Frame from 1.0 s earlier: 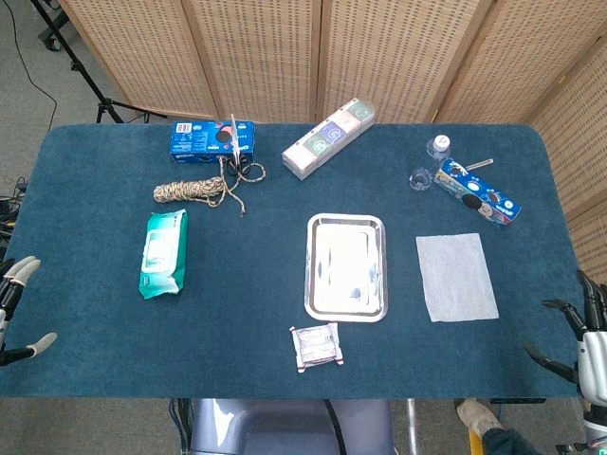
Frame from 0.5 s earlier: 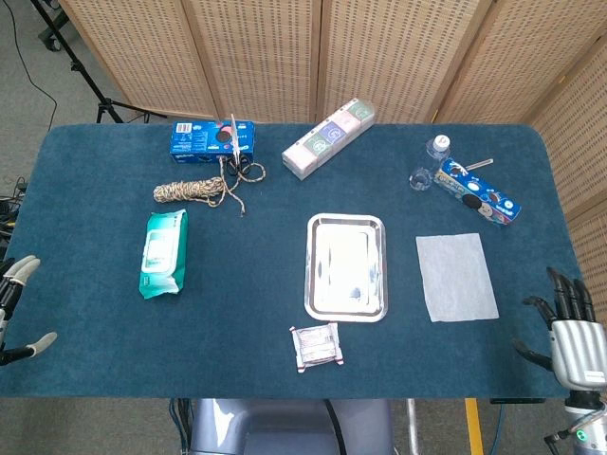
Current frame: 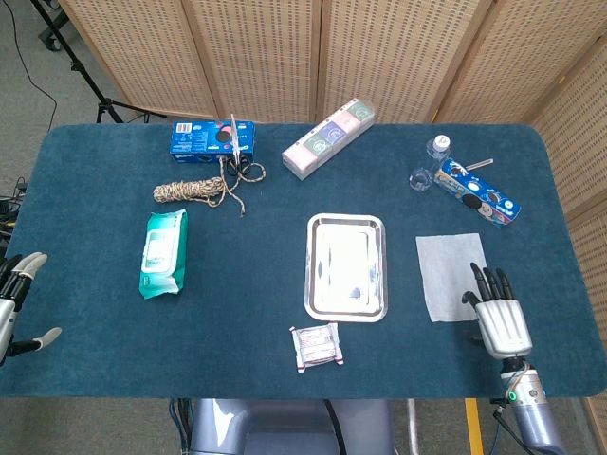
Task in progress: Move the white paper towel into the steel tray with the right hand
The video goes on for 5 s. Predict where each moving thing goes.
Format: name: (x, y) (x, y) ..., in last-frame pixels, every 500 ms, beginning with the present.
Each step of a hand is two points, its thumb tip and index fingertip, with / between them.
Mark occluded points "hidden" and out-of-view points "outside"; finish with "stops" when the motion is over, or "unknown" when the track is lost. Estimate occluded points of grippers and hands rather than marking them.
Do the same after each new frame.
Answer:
white paper towel: (456, 278) (456, 278) (456, 277) (455, 275) (440, 264) (389, 237) (367, 257) (358, 260) (352, 262) (348, 264) (346, 264)
left robot hand: (61, 329)/(46, 255) (59, 328)/(43, 254) (57, 327)/(41, 253) (57, 327)/(40, 253) (55, 326)/(37, 252) (50, 326)/(29, 252) (46, 326)/(24, 251) (46, 327)/(24, 252) (45, 328)/(21, 252) stops
right robot hand: (469, 338)/(463, 301) (452, 330)/(447, 302) (441, 324)/(439, 304) (438, 316)/(438, 305) (427, 300)/(426, 293) (380, 273)/(381, 262) (352, 294)/(351, 277) (337, 297)/(339, 281) (329, 300)/(332, 282) (323, 302)/(323, 276) (312, 304)/(311, 263)

